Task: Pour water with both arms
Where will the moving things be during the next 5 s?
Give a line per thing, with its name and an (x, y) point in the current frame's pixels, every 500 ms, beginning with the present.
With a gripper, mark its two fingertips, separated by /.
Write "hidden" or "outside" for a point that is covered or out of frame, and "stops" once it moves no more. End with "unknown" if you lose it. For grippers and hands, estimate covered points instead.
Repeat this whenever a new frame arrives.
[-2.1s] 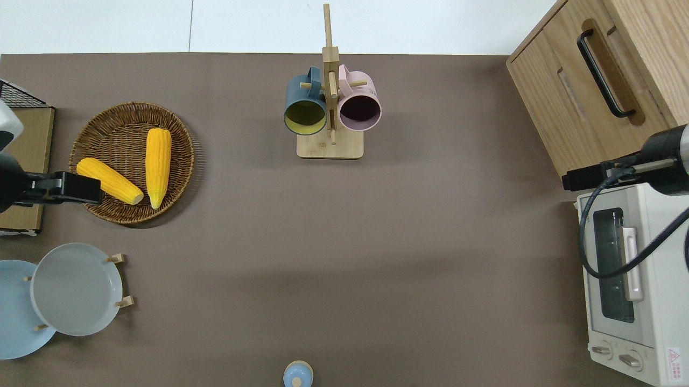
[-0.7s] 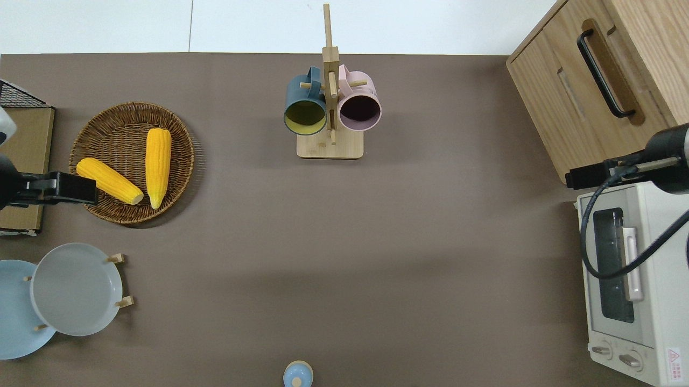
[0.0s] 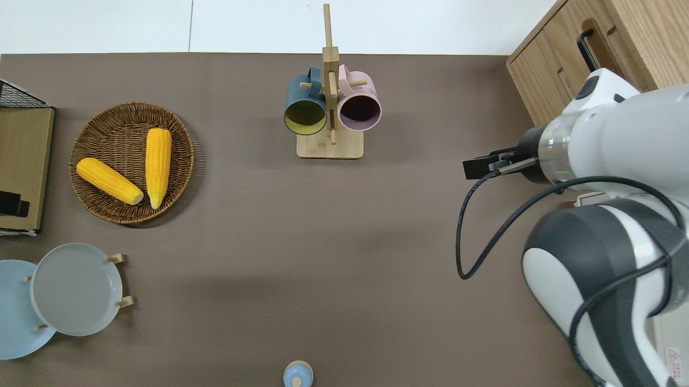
right gripper: (464, 163)/(466, 176) (420, 141)/(422, 155) (396, 140)/(401, 154) (382, 136)/(390, 150) (371, 131)/(382, 145) (365, 124)/(376, 136) (359, 116)/(370, 127) (355, 110)/(366, 120) stops

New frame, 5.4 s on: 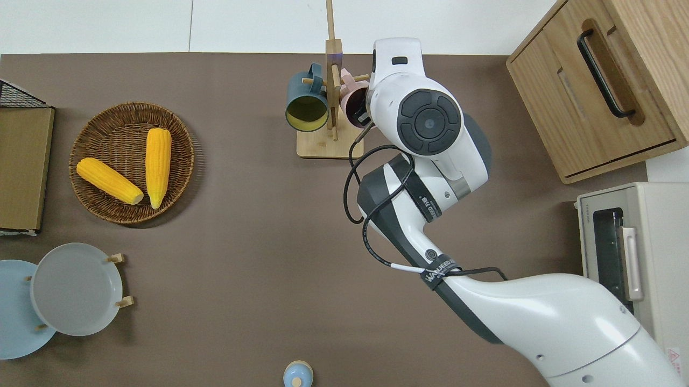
pink mug: (361, 99) (360, 99) (358, 99) (359, 100) (360, 102) (361, 101) (368, 101) (382, 97) (414, 87) (444, 114) (446, 144)
right gripper: (358, 111)/(367, 120) (358, 111)/(367, 120) (356, 110)/(365, 119) (356, 110)/(365, 120) (356, 113)/(365, 122) (357, 112)/(365, 122) (364, 111)/(373, 122) (379, 107)/(388, 117) (412, 97)/(421, 108) (445, 122)/(452, 132) (447, 149)/(455, 160)

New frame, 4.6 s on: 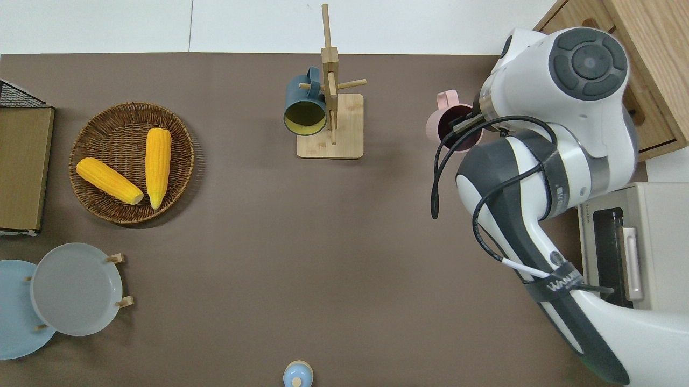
pink mug: (450, 123) (445, 150) (409, 183) (330, 209) (275, 227) (236, 245) (229, 251) (224, 250) stops
white and steel bottle: hidden hidden hidden hidden (3, 207) (19, 224) (46, 238) (53, 245) (59, 251) (64, 253) (95, 259)
left gripper: outside outside outside outside outside (29, 215)/(31, 227) (76, 242)/(63, 249) (84, 250)/(70, 257) (90, 256)/(76, 263) (96, 258)/(82, 265) (127, 268)/(111, 271)
right gripper: (451, 129)/(459, 140) (446, 154)/(454, 165) (412, 180)/(419, 191) (333, 201)/(337, 210) (272, 219)/(275, 226) (230, 235)/(232, 240) (219, 241)/(220, 246) (216, 239)/(218, 245) (214, 235)/(218, 244) (236, 230)/(242, 239) (304, 197)/(310, 209)

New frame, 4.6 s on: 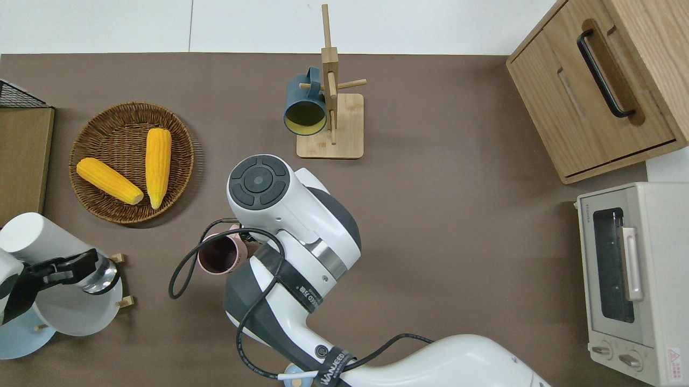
white and steel bottle: (65, 254) (102, 261) (132, 275) (158, 289) (172, 298) (184, 302) (194, 302) (202, 302) (206, 303) stops
left gripper: (97, 258)/(83, 266) (135, 271)/(118, 272) (163, 287)/(144, 285) (187, 303)/(165, 300) (201, 310)/(178, 308) (212, 315)/(188, 313) (221, 314)/(196, 313) (227, 311)/(200, 311) (231, 310)/(201, 311) (234, 308)/(201, 311) (235, 304)/(199, 308)
right gripper: (240, 229)/(247, 239) (320, 189)/(326, 201) (402, 166)/(408, 178) (483, 155)/(488, 168) (550, 176)/(553, 190) (558, 194)/(561, 208) (552, 196)/(556, 210) stops

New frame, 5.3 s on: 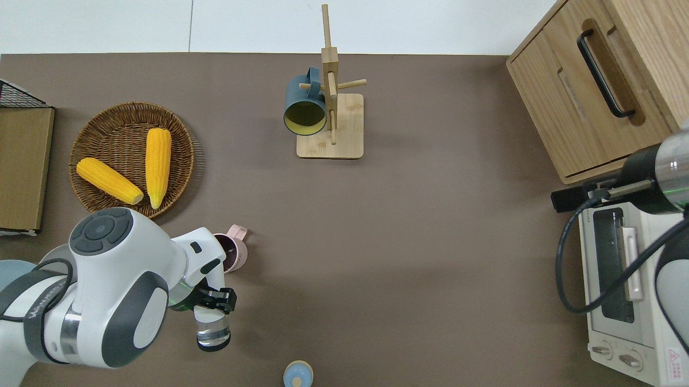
white and steel bottle: (210, 302) (203, 303) (202, 302) (202, 303) (202, 305) (201, 305) (204, 306) (205, 304) (205, 301) (204, 303) (186, 293)
left gripper: (235, 299)/(198, 304) (229, 296)/(191, 304) (228, 292)/(190, 302) (228, 291)/(189, 302) (229, 292)/(189, 304) (229, 292)/(190, 304) (231, 293)/(191, 305) (231, 294)/(193, 304) (231, 296)/(197, 303) (230, 305)/(198, 309) (212, 298)/(185, 302)

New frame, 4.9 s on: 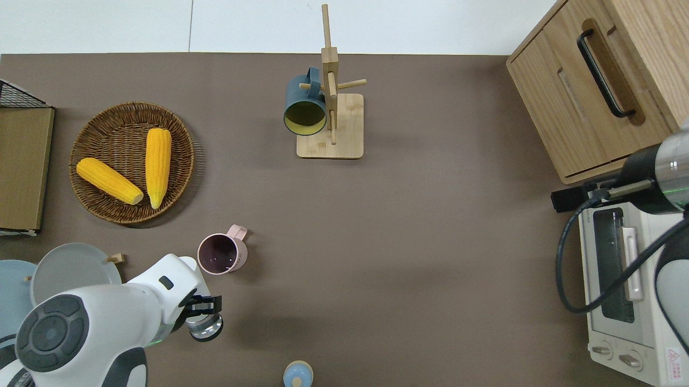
white and steel bottle: (196, 300) (161, 276) (123, 247) (67, 219) (21, 201) hidden hidden hidden hidden hidden hidden
left gripper: (221, 304)/(192, 307) (187, 281)/(165, 286) (157, 252)/(139, 259) (102, 221)/(91, 231) (36, 193)/(32, 207) outside outside outside outside outside outside

